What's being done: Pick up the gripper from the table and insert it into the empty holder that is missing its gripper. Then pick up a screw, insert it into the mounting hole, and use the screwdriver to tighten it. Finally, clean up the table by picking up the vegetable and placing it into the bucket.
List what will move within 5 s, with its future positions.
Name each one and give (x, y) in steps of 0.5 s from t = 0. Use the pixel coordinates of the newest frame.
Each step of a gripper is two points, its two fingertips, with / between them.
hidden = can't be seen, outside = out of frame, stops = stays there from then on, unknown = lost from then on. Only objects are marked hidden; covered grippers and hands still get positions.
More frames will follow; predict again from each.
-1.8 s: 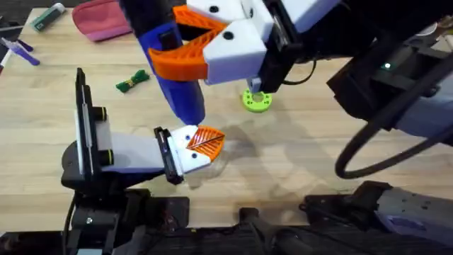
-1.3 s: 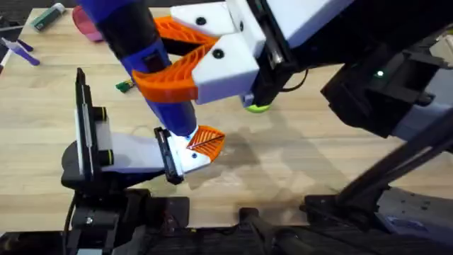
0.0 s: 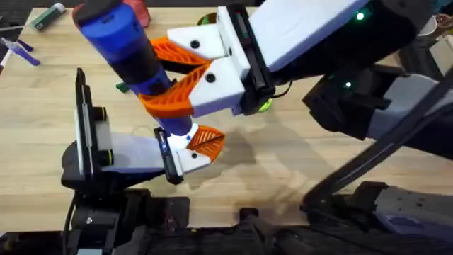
blue electric screwdriver: (139, 69) (141, 71) (142, 73) (142, 76) (142, 79) (142, 79) (142, 80) (143, 81) (143, 81) (125, 55) (195, 50)
right gripper: (139, 96)/(136, 58) (140, 96)/(137, 59) (141, 97)/(138, 61) (140, 100)/(137, 64) (139, 101)/(137, 67) (140, 101)/(137, 67) (140, 102)/(137, 67) (141, 102)/(138, 68) (141, 103)/(138, 69) (120, 80)/(119, 44) (163, 28)/(173, 7)

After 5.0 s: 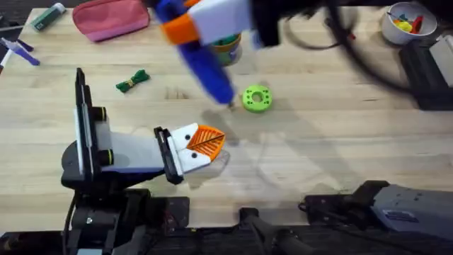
blue electric screwdriver: (195, 50) (257, 50) (319, 51) (326, 72) (326, 85) (322, 92) stops
left gripper: (224, 135)/(224, 137) (224, 135)/(224, 137) (224, 135)/(224, 137) (224, 135)/(224, 137) (224, 135)/(224, 137) (224, 135)/(224, 137) (224, 133)/(225, 139) (219, 123)/(230, 150) (207, 105)/(229, 139) (157, 71)/(197, 94) (147, 56)/(176, 69)
right gripper: (163, 28)/(173, 7) (228, 43)/(235, 24) (293, 58)/(298, 42) (306, 81)/(310, 67) (308, 93)/(312, 81) (305, 103)/(310, 86) (302, 106)/(310, 77) (297, 80)/(301, 67) (319, 51)/(319, 38) (325, 79)/(323, 64) (326, 86)/(324, 72)

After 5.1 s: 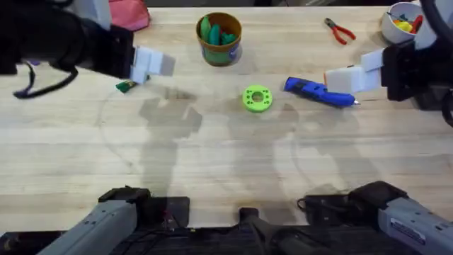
green toy vegetable bundle: (133, 81) (133, 81) (133, 81) (133, 81) (133, 81) (133, 81) (133, 80) (131, 77) (134, 71) (146, 32) (188, 4)
left gripper: (147, 54)/(173, 64) (140, 59)/(163, 72) (106, 73)/(125, 89) (113, 72)/(130, 88) (127, 78)/(143, 95) (130, 80)/(147, 97) (132, 81)/(146, 95) (138, 80)/(142, 85) (137, 72)/(141, 76) (147, 34)/(151, 39) (189, 6)/(194, 11)

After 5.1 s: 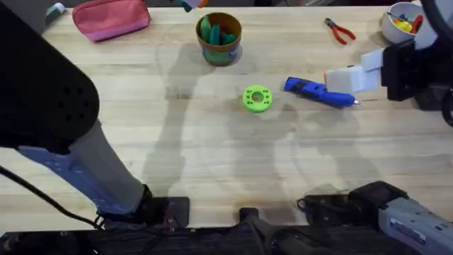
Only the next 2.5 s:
green toy vegetable bundle: (197, 0) (215, 13) (223, 23) (224, 31) stops
left gripper: (199, 1)/(204, 6) (215, 15)/(220, 19) (222, 24)/(229, 30) (220, 18)/(238, 30) (216, 3)/(235, 12) (199, 14)/(219, 30)

